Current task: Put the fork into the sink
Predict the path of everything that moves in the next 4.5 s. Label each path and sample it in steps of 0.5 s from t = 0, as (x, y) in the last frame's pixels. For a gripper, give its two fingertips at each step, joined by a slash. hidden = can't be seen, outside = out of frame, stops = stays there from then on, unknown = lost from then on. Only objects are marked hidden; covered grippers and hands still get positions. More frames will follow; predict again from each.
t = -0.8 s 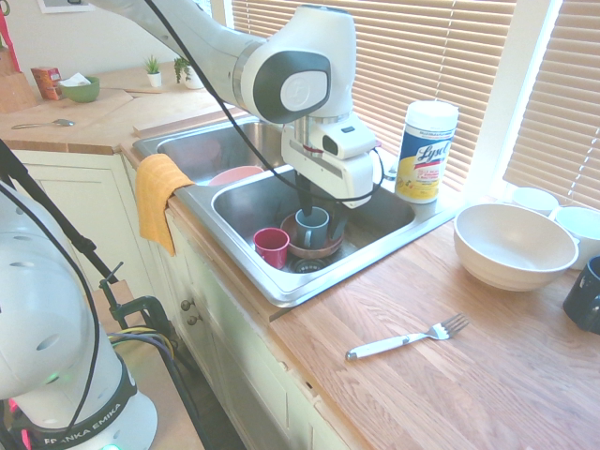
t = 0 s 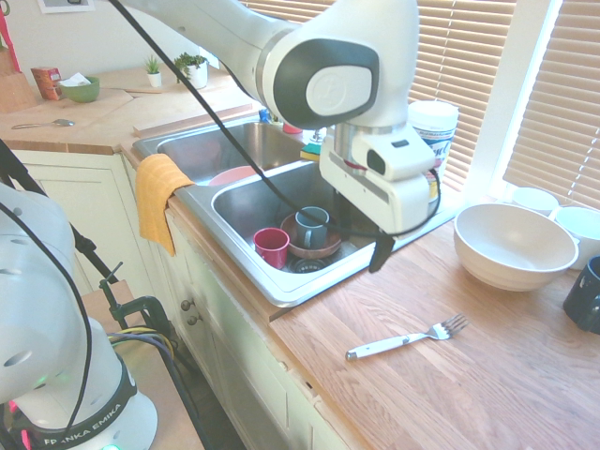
white-handled fork: (408, 338) (408, 338) (408, 338) (408, 338) (407, 338) (420, 317) (373, 227) (338, 202) (329, 236) (321, 253)
gripper: (374, 263)/(346, 235) (391, 335)/(364, 295) (399, 357)/(374, 314) (401, 365)/(378, 326) (398, 357)/(384, 333) (398, 344)/(392, 334) (387, 203)/(379, 197) (332, 196)/(332, 196) (326, 240)/(326, 240) (317, 264)/(316, 264)

